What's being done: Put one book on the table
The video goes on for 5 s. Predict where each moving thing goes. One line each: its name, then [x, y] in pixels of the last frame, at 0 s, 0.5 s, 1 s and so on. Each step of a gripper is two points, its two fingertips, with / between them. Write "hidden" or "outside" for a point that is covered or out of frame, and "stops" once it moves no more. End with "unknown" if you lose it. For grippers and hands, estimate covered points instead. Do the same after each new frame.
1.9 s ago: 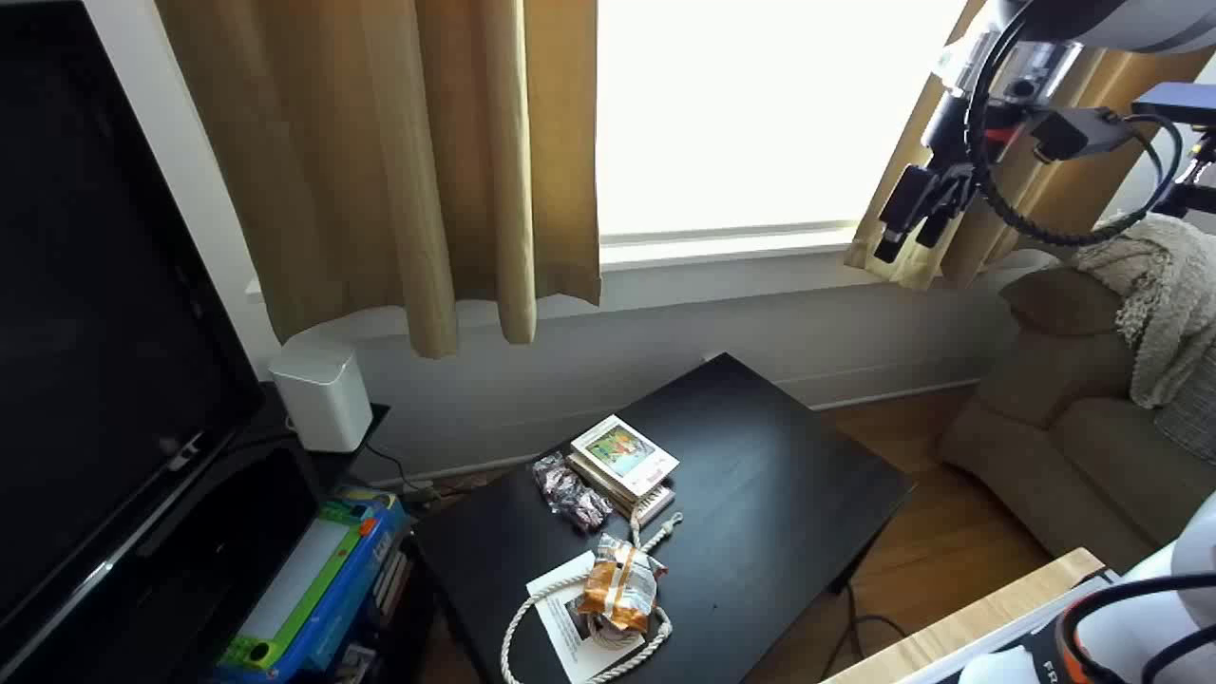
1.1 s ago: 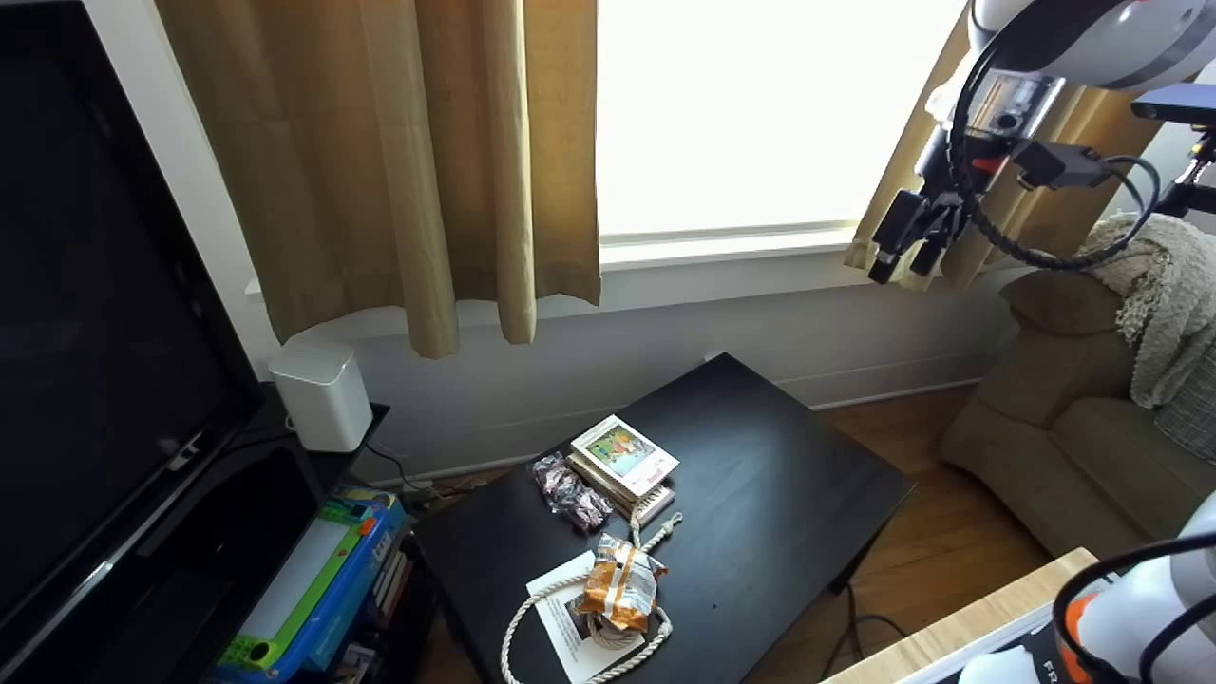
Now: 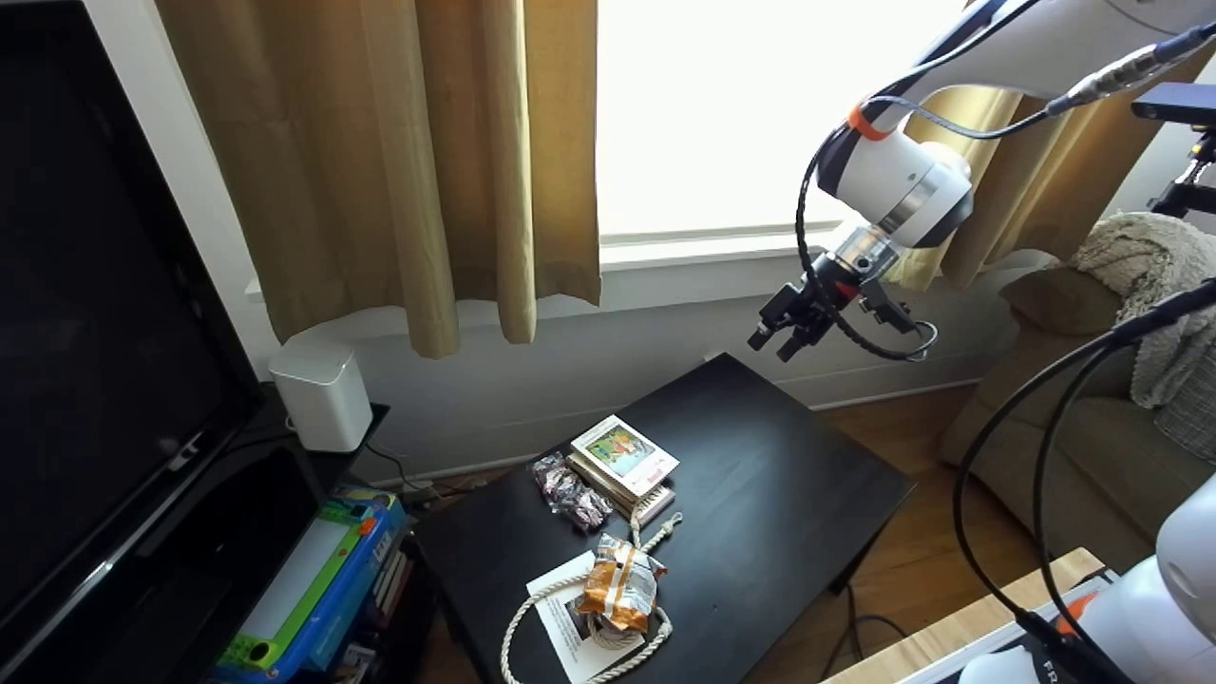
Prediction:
gripper: [779, 360]/[754, 350] [756, 366]/[735, 356] [752, 368]/[733, 358] [747, 374]/[729, 364] [721, 402]/[708, 390] [705, 428]/[692, 417] [697, 447]/[682, 434] [690, 458]/[674, 446] [688, 460]/[670, 449] [687, 456]/[667, 448] [678, 458]/[658, 450]

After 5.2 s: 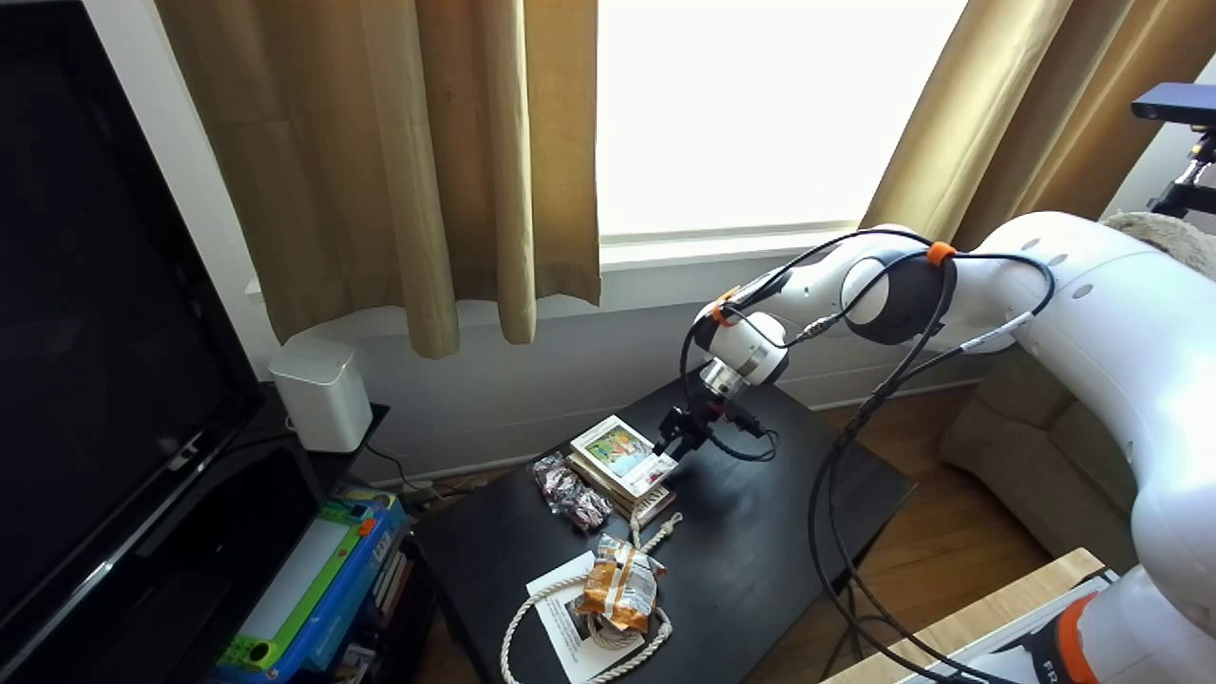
white book with colorful cover picture: [623, 458] [621, 458] [621, 458] [620, 458] [620, 458] [626, 455] [639, 449] [659, 443] [680, 445] [692, 439] [693, 441]
gripper: [674, 462]/[657, 456] [675, 469]/[661, 463] [678, 471]/[657, 462] [671, 476]/[653, 467] [670, 476]/[665, 473] [674, 474]/[671, 472] [689, 464]/[687, 462] [711, 453]/[709, 452] [731, 449]/[728, 448] [743, 443]/[740, 442] [750, 437]/[738, 436]

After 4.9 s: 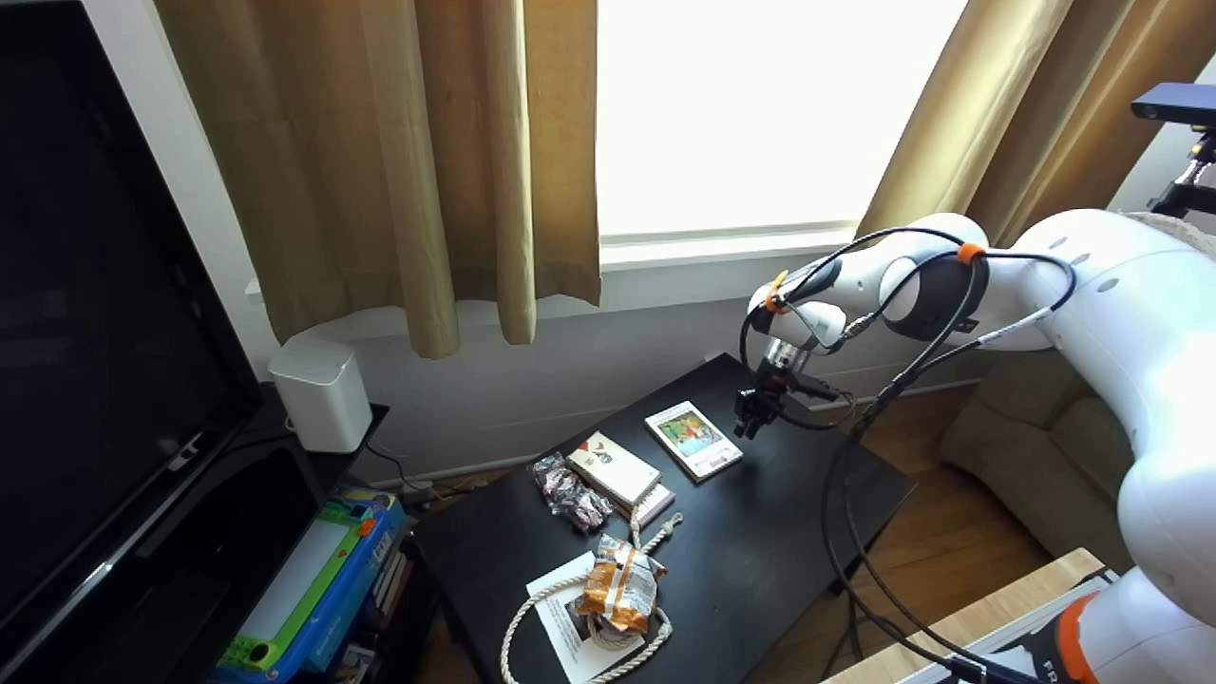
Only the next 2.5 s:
gripper: [749, 438]/[739, 437] [752, 422]/[728, 420] [733, 390]/[706, 392] [728, 369]/[699, 375] [735, 352]/[704, 364] [746, 333]/[714, 349]

